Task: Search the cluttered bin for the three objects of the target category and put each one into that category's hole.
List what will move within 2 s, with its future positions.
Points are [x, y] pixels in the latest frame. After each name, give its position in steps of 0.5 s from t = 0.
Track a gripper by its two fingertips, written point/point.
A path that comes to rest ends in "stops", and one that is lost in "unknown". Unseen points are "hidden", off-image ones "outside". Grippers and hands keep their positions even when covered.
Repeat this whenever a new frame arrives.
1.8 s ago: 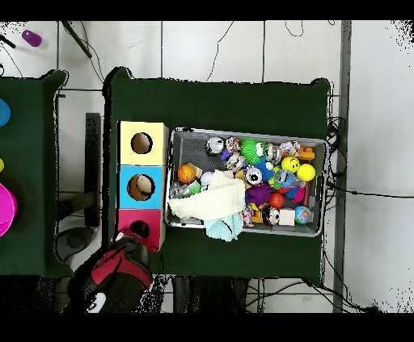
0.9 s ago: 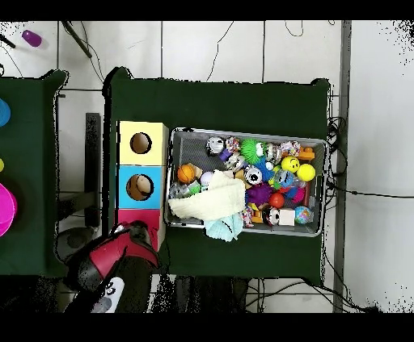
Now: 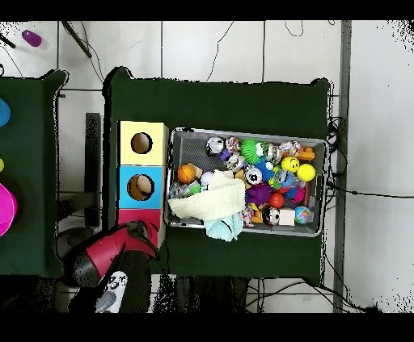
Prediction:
gripper: [144, 232]/[144, 232] [141, 234]/[141, 234] [147, 236]/[147, 236] [153, 213]/[153, 213] [156, 169]/[156, 169]

